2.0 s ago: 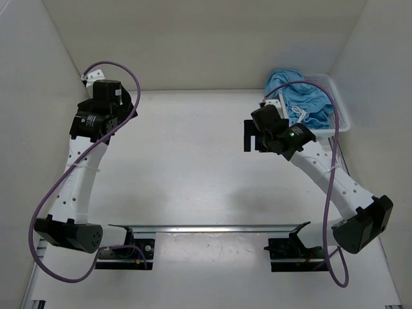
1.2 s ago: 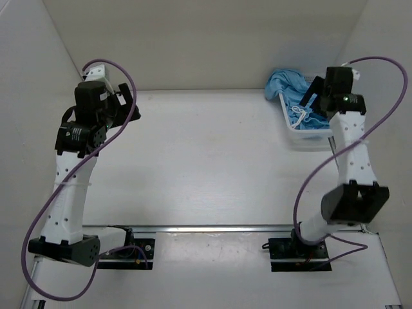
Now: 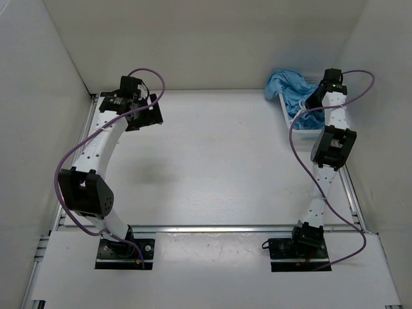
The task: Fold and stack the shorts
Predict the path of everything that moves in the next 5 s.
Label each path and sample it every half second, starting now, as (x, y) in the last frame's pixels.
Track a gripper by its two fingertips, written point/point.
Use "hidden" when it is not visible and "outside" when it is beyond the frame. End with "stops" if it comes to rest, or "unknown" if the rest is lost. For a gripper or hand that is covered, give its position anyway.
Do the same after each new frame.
blue drawstring shorts: (299, 100) (304, 60) (220, 145) (207, 178) (206, 179) (206, 180) (201, 151) (194, 115) (201, 141) (206, 152) (206, 152)
robot's left gripper: (140, 128)/(161, 122) (138, 123)/(158, 115) (107, 111)/(128, 99) (142, 171)/(160, 162) (159, 215)/(177, 204) (166, 210)/(166, 210) (152, 150)/(152, 150) (113, 90)/(113, 90) (141, 183)/(148, 178) (143, 168)/(152, 162) (160, 157)/(165, 155)
robot's right gripper: (308, 108)/(308, 108) (302, 21)/(302, 21) (246, 75)/(250, 76) (253, 145)/(264, 148) (221, 170)/(240, 170) (221, 156)/(229, 156) (234, 120)/(234, 120) (254, 66)/(254, 66) (271, 167)/(280, 168) (253, 179)/(260, 182) (244, 179)/(258, 184)

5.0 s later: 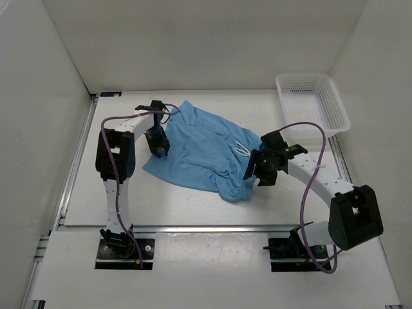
blue drawstring shorts: (206, 152) (205, 151) (205, 152) (205, 154) (205, 154) (205, 154) (206, 145) (210, 125) (214, 144) (216, 160) (216, 158)
robot's left gripper: (160, 157)/(165, 155) (160, 156)/(160, 156) (149, 151)/(149, 151) (151, 156)/(151, 156) (158, 168)/(160, 168) (155, 161)/(155, 161) (153, 118)/(153, 118) (139, 137)/(140, 137) (150, 184)/(159, 178) (158, 196)/(174, 185) (170, 181)/(170, 181)
robot's right gripper: (244, 179)/(258, 184) (244, 177)/(244, 177) (256, 161)/(256, 161) (258, 164)/(258, 164) (258, 166)/(258, 166) (258, 168)/(258, 168) (256, 133)/(256, 133) (276, 137)/(276, 138) (269, 186)/(279, 193) (258, 194)/(268, 208) (263, 194)/(263, 194)

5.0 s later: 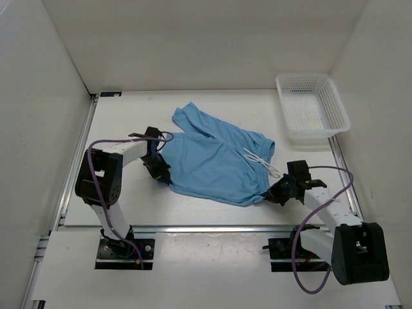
blue drawstring shorts: (216, 160) (214, 117) (207, 110) (202, 139) (206, 159) (216, 163) (221, 164) stops
robot's left gripper: (170, 183)/(170, 183) (145, 75)/(145, 75) (126, 82)/(126, 82) (73, 91)/(73, 91) (131, 81)/(131, 81) (142, 110)/(156, 100) (181, 157)/(182, 156) (199, 194)/(208, 194) (193, 195)/(195, 195) (187, 196)/(194, 195) (186, 200)/(195, 199)
robot's right gripper: (263, 196)/(263, 196) (272, 89)/(272, 89) (287, 100)/(288, 100) (317, 105)/(318, 105) (283, 115)/(284, 115) (253, 106)/(270, 112) (269, 156)/(279, 160) (265, 176)/(276, 183) (265, 174)/(272, 179) stops

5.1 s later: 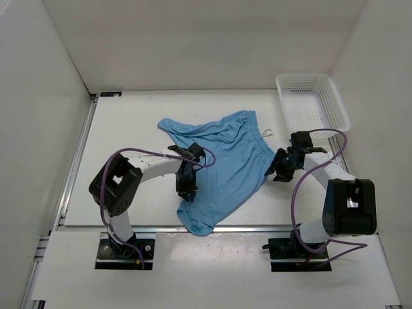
blue drawstring shorts: (221, 164) (221, 164) (221, 164) (221, 164) (221, 164) (221, 164) (221, 164) (221, 164) (221, 164) (220, 164) (210, 165)
robot's left gripper: (189, 200)/(192, 200) (184, 202)/(193, 201) (182, 203)/(188, 202) (168, 189)/(168, 189) (162, 186)/(162, 186) (165, 184)/(165, 184) (185, 193)/(192, 192) (194, 196)/(200, 196) (200, 197)/(200, 197) (178, 179)/(178, 179) (153, 155)/(163, 151)
robot's right gripper: (266, 174)/(273, 179) (266, 174)/(274, 179) (255, 168)/(265, 171) (199, 211)/(208, 205) (201, 210)/(201, 210) (209, 204)/(209, 204) (218, 204)/(218, 204) (223, 208)/(223, 208) (220, 209)/(230, 205) (223, 199)/(244, 193) (246, 185)/(267, 186)

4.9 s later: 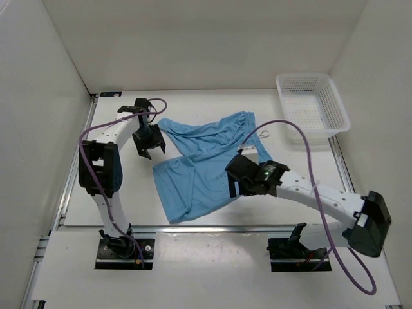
blue drawstring shorts: (210, 165) (210, 165) (210, 165) (210, 165) (210, 165) (211, 165) (207, 163) (206, 162) (206, 162) (206, 151) (210, 115)
robot's left gripper: (152, 158)/(165, 152) (168, 176)/(174, 174) (174, 180)/(174, 180) (165, 177)/(169, 176) (166, 192)/(172, 190) (172, 190)/(172, 190) (156, 179)/(156, 179) (150, 196)/(161, 188) (160, 218)/(173, 208) (161, 200)/(161, 200) (148, 78)/(148, 78)
robot's right gripper: (235, 190)/(256, 188) (263, 168)/(278, 177) (260, 169)/(275, 177) (260, 169)/(275, 177) (260, 171)/(275, 178) (260, 171)/(275, 178) (260, 172)/(276, 180) (267, 174)/(282, 184) (251, 172)/(263, 181) (255, 174)/(255, 174) (262, 83)/(262, 83)

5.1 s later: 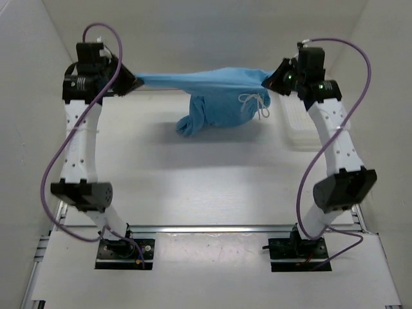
blue drawstring shorts: (212, 97) (212, 136) (220, 126) (209, 142) (206, 156) (203, 154) (203, 152) (203, 149) (202, 149) (202, 148) (200, 143)
robot's left gripper: (143, 82)/(143, 82) (141, 113)/(141, 113) (104, 92)/(104, 92) (128, 78)/(128, 78) (134, 120)/(149, 109) (167, 195)/(186, 190) (178, 192)/(178, 192) (163, 141)/(176, 135) (169, 169)/(169, 169) (182, 195)/(193, 192) (180, 171)/(180, 171)
robot's right gripper: (264, 84)/(264, 84) (280, 111)/(280, 111) (309, 93)/(309, 93) (280, 90)/(280, 90) (259, 118)/(278, 125) (259, 164)/(275, 171) (258, 163)/(258, 163) (260, 172)/(260, 172) (253, 167)/(267, 173) (258, 164)/(261, 165) (259, 159)/(259, 159)

